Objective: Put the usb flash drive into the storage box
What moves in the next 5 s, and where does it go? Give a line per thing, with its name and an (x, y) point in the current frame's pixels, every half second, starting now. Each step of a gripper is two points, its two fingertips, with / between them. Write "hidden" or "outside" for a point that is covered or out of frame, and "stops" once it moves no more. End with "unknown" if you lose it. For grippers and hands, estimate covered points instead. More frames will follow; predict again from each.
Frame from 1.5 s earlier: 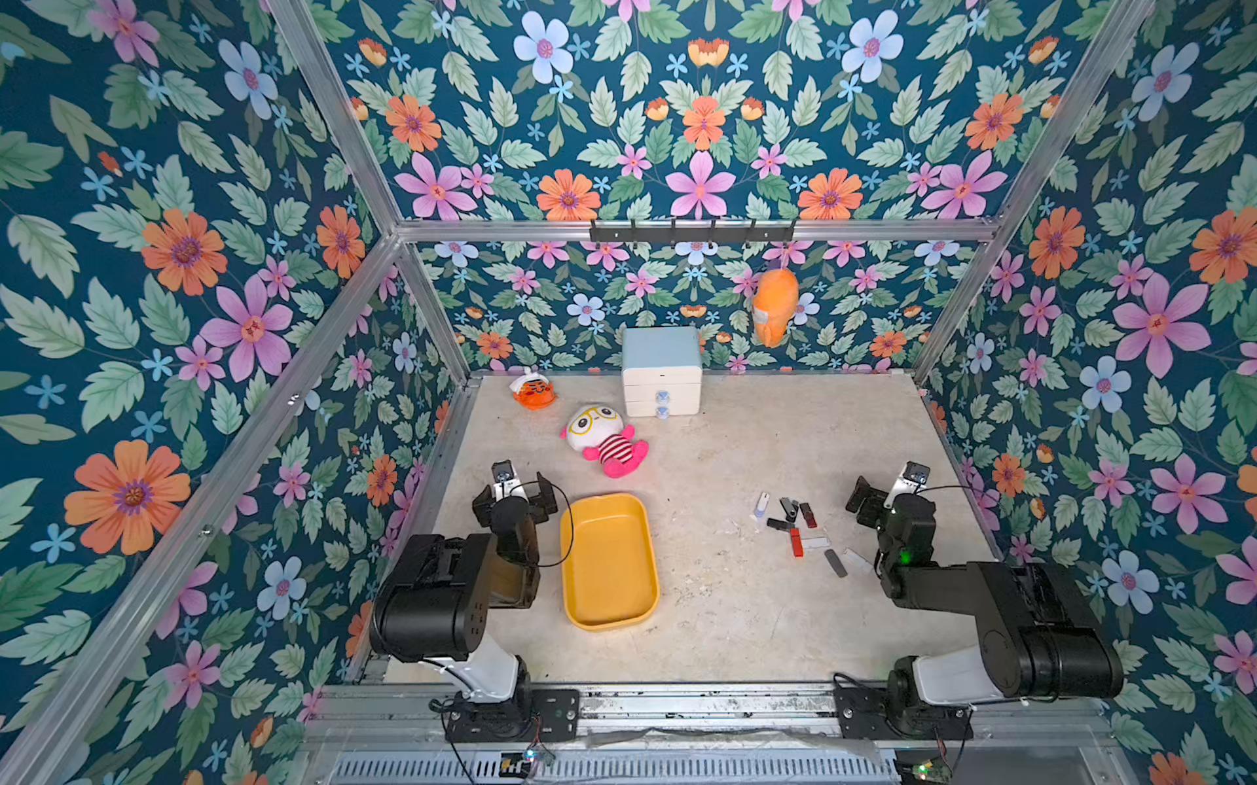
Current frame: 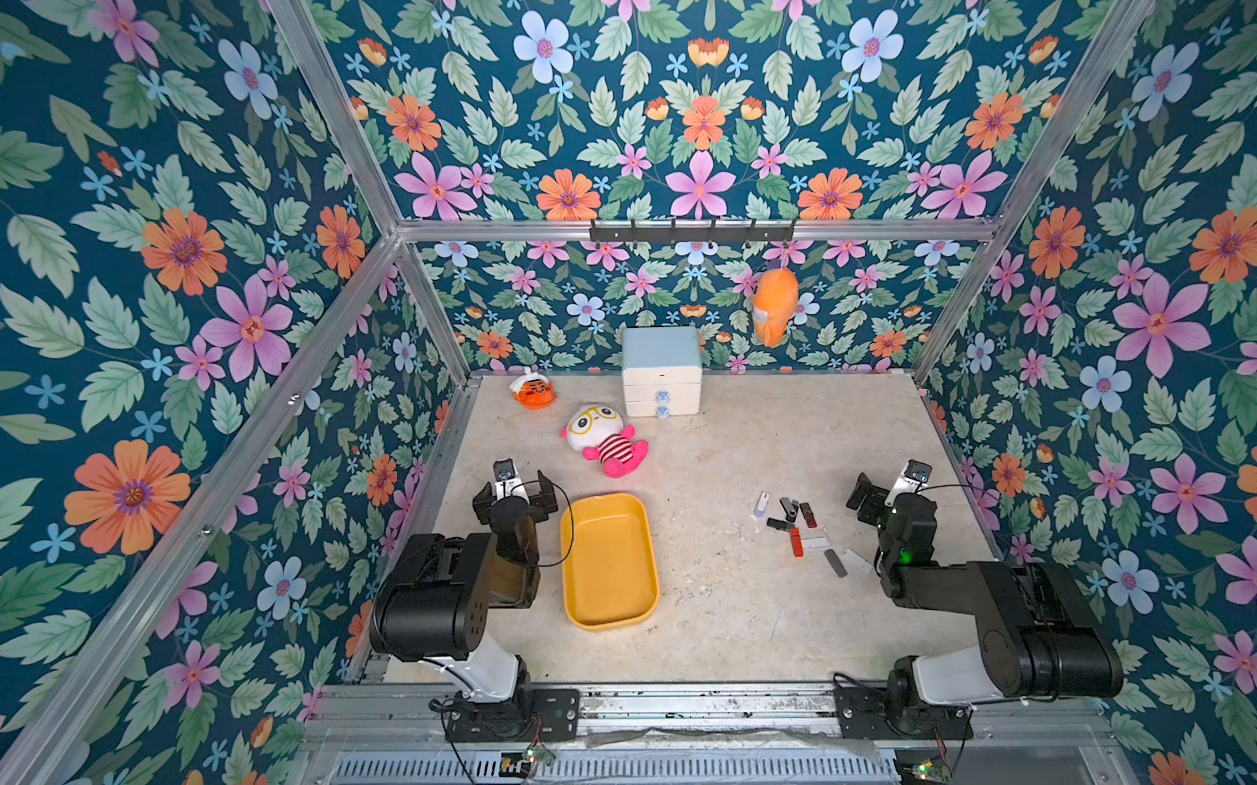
robot's left gripper: (487, 485)/(534, 473) (479, 470)/(528, 457) (465, 440)/(511, 411) (508, 508)/(555, 491) (521, 517)/(565, 502) stops
robot's right gripper: (863, 476)/(909, 491) (866, 461)/(914, 475) (897, 428)/(944, 451) (855, 515)/(903, 537) (849, 535)/(888, 550) (843, 549)/(879, 561) (839, 552)/(874, 564) (836, 556)/(870, 570) (820, 545)/(847, 562) (847, 555)/(875, 568) (848, 565)/(857, 570)

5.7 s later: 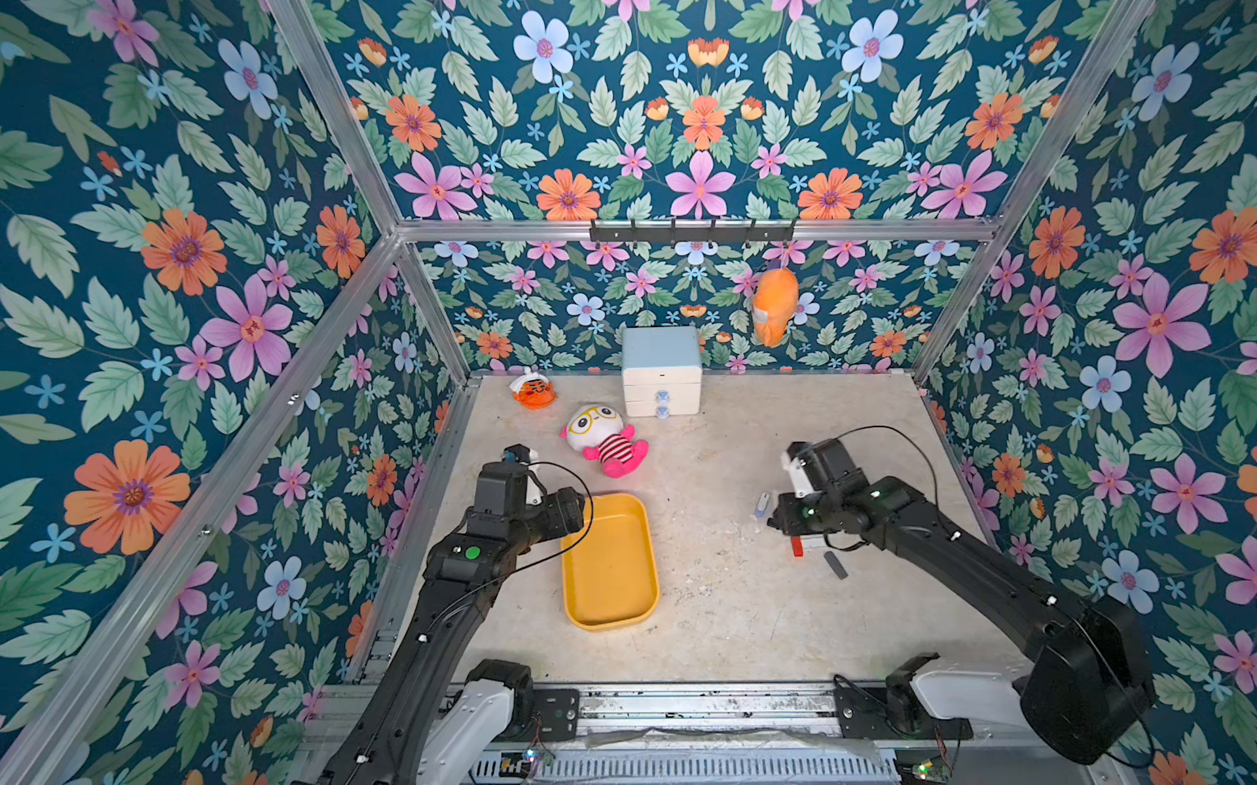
white flash drive: hidden (680, 548) hidden hidden hidden hidden (591, 540) (591, 540) hidden (591, 540) (591, 540)
robot's left gripper: (546, 509)/(584, 500) (621, 539)/(644, 532) (656, 540)/(678, 536) (514, 510)/(552, 491) (483, 524)/(524, 503) (486, 525)/(529, 505) (493, 524)/(536, 504) (618, 521)/(652, 522) (747, 523)/(779, 526) (776, 534)/(805, 537) (788, 528)/(810, 530)
robot's right gripper: (773, 517)/(782, 517) (681, 563)/(686, 556) (678, 566)/(682, 557) (627, 527)/(633, 523) (601, 542)/(609, 540) (588, 545)/(597, 542) (608, 522)/(628, 517) (839, 523)/(858, 535) (877, 554)/(894, 570) stops

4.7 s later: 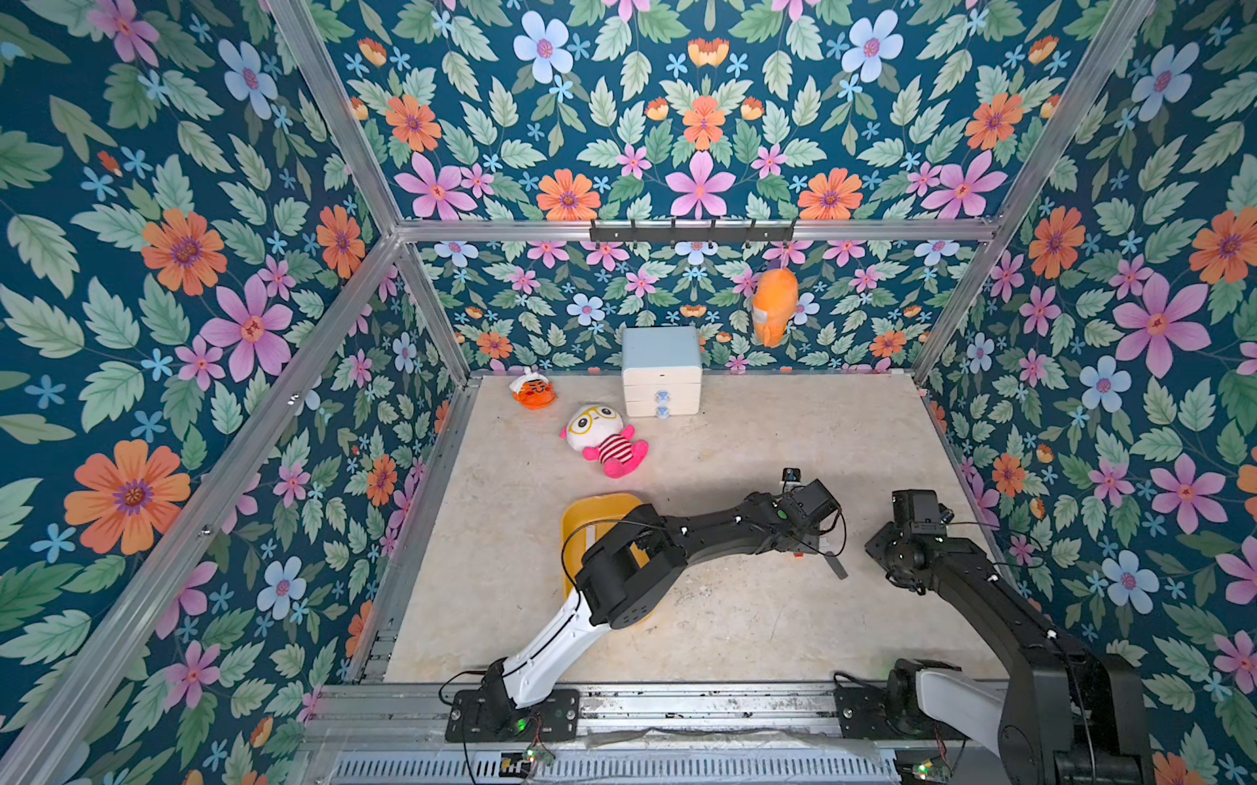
robot's left gripper: (783, 533)/(810, 536) (787, 530)/(807, 533) (775, 540)/(794, 543) (780, 547)/(799, 551) (771, 546)/(787, 551) (770, 540)/(792, 552) (768, 527)/(787, 545) (791, 532)/(802, 545) (784, 541)/(789, 546) (783, 525)/(788, 530) (629, 527)/(636, 527)

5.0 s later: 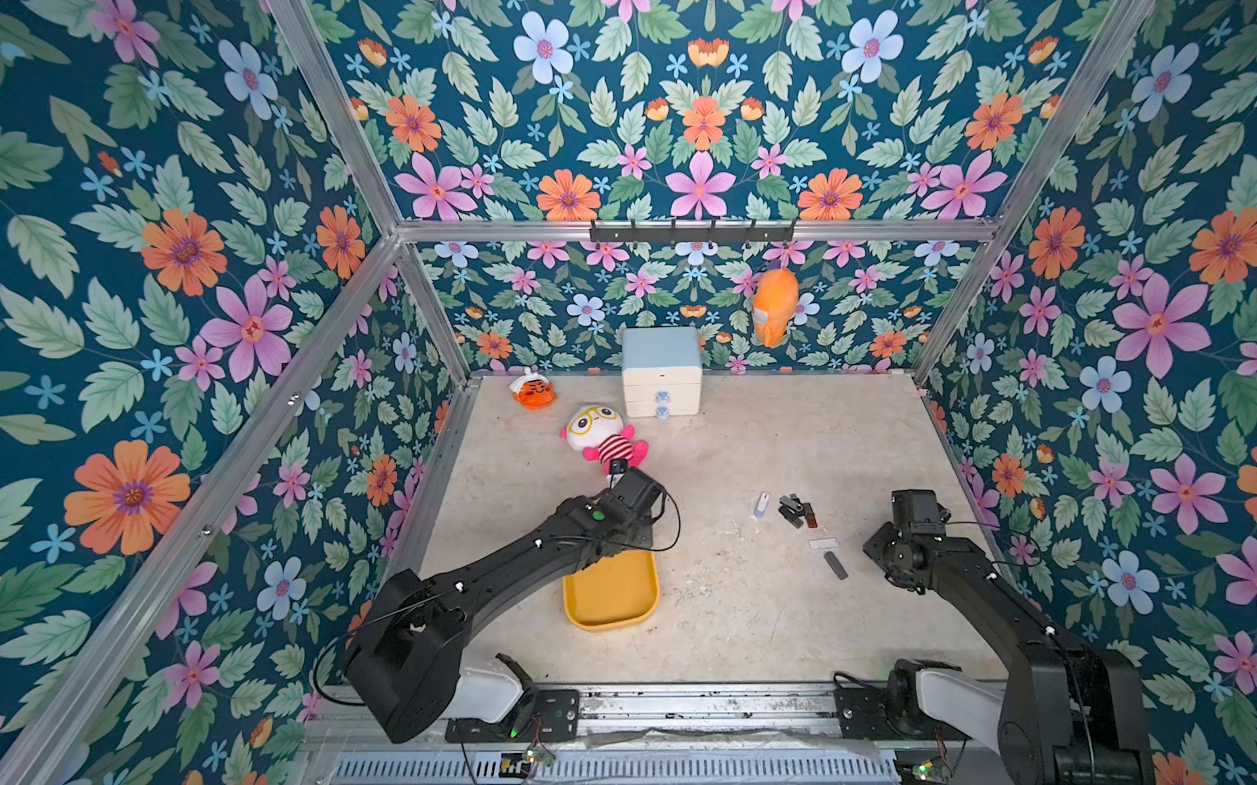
white flash drive: (823, 544) (823, 544) (823, 544) (823, 544) (823, 544) (823, 545) (818, 548) (816, 550) (793, 542) (703, 529) (621, 529)
robot's left gripper: (629, 527)/(636, 527) (604, 536)/(611, 534) (596, 538)/(617, 534) (586, 504)/(625, 498) (569, 538)/(609, 538) (571, 532)/(612, 533) (571, 534)/(612, 535) (571, 534)/(612, 536) (570, 534)/(611, 535) (525, 520)/(568, 511) (502, 521)/(545, 506)
robot's right gripper: (873, 547)/(890, 563) (873, 547)/(891, 563) (873, 546)/(891, 563) (857, 535)/(875, 552) (826, 547)/(846, 566) (818, 542)/(838, 559) (807, 539)/(827, 551) (812, 544)/(825, 551) (813, 529)/(821, 533) (672, 515)/(680, 516) (614, 520)/(623, 520)

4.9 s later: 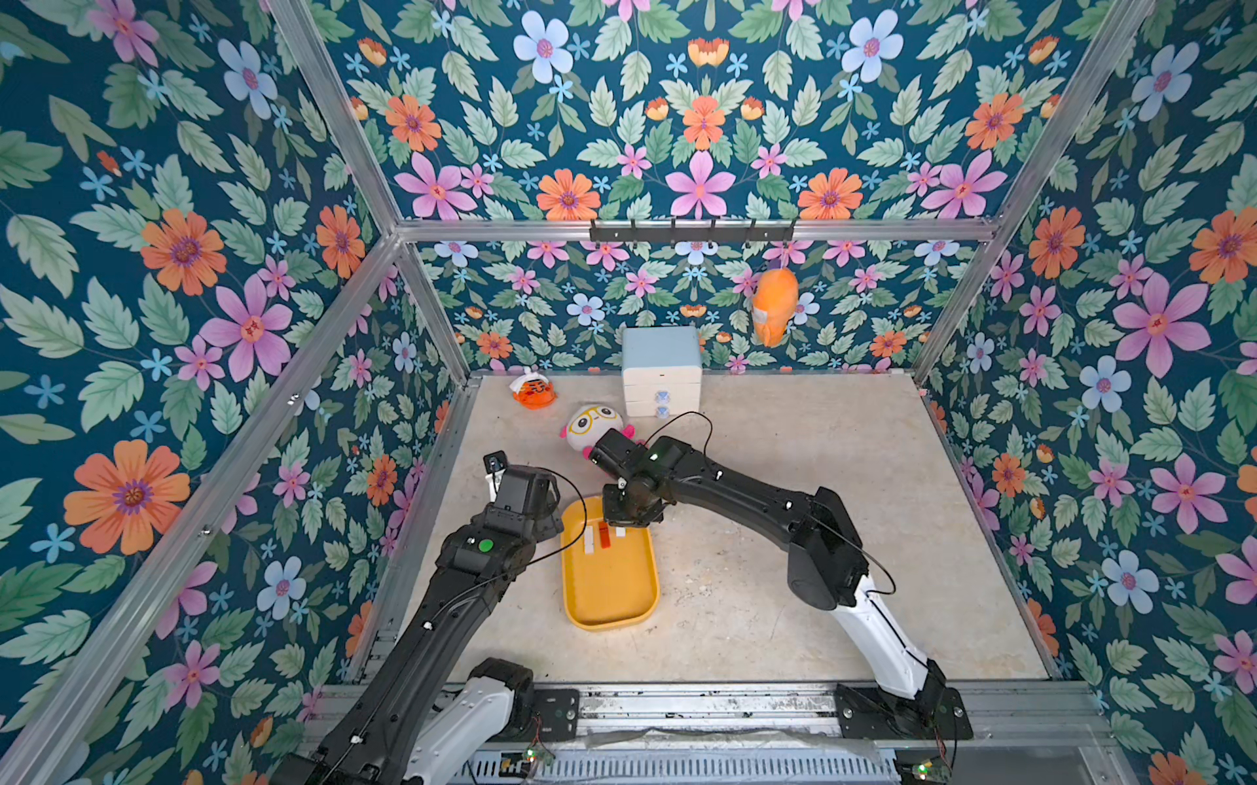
robot's left gripper: (501, 521)/(544, 506) (501, 521)/(544, 506) (504, 520)/(547, 506) (514, 517)/(555, 504) (708, 535)/(747, 545) (807, 536)/(833, 568) (822, 542)/(830, 579) (839, 547)/(842, 579) (827, 564)/(829, 584) stops
robot's right gripper: (616, 519)/(624, 519) (617, 529)/(625, 528) (612, 532)/(628, 530) (664, 482)/(684, 482) (871, 526)/(885, 543) (894, 551)/(906, 570) (891, 547)/(903, 566) (884, 540)/(895, 559) (879, 536)/(889, 555) (875, 532)/(885, 551) (871, 530)/(881, 549)

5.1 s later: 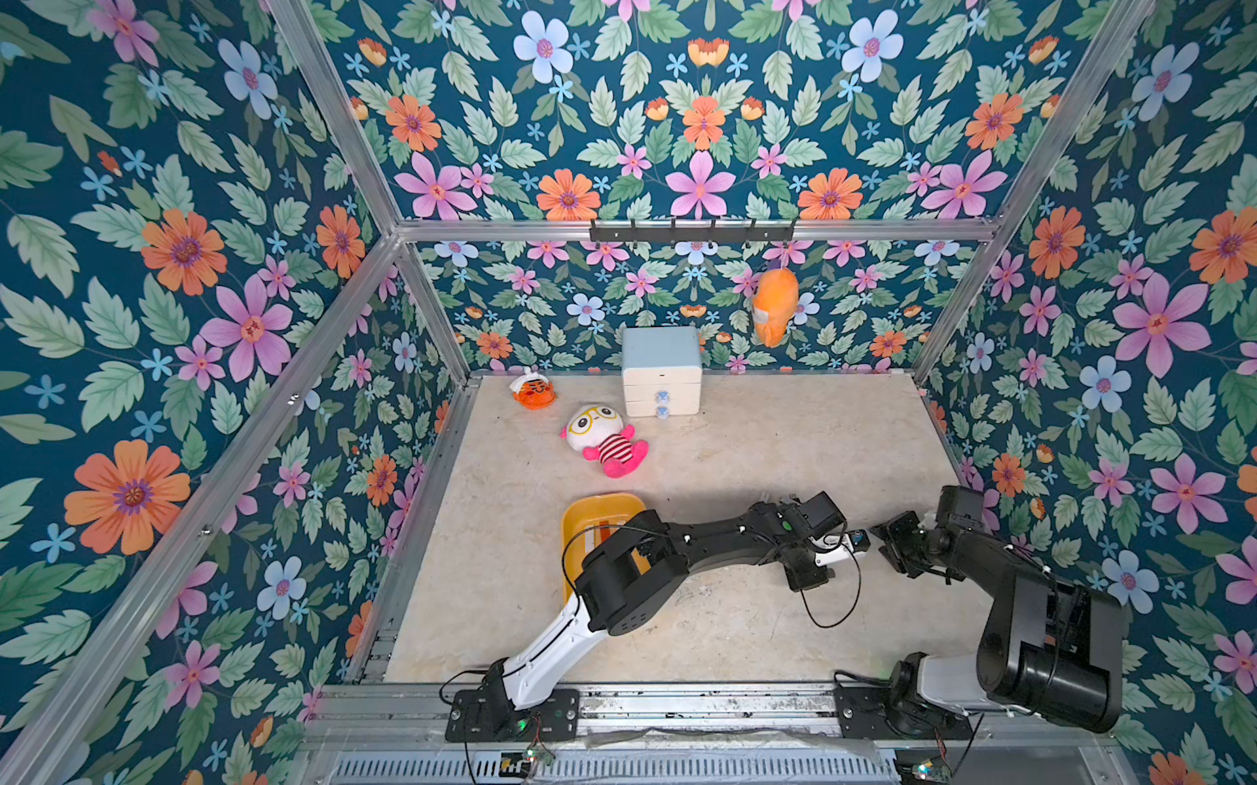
gray flash drive: (821, 573) hidden hidden hidden hidden (636, 540) stops
robot's left gripper: (819, 570)/(821, 579) (788, 543)/(793, 551) (637, 514)/(646, 515) (628, 535)/(636, 534) (627, 542)/(642, 539) (623, 528)/(647, 523) (581, 513)/(618, 508) (539, 525)/(580, 520) stops
robot's right gripper: (871, 530)/(880, 548) (867, 526)/(874, 544) (858, 521)/(866, 539) (856, 521)/(865, 539) (855, 520)/(863, 538) (854, 519)/(863, 537) (846, 517)/(862, 534) (778, 518)/(802, 526) (750, 516)/(775, 521) (747, 506)/(769, 511) (754, 506)/(761, 508)

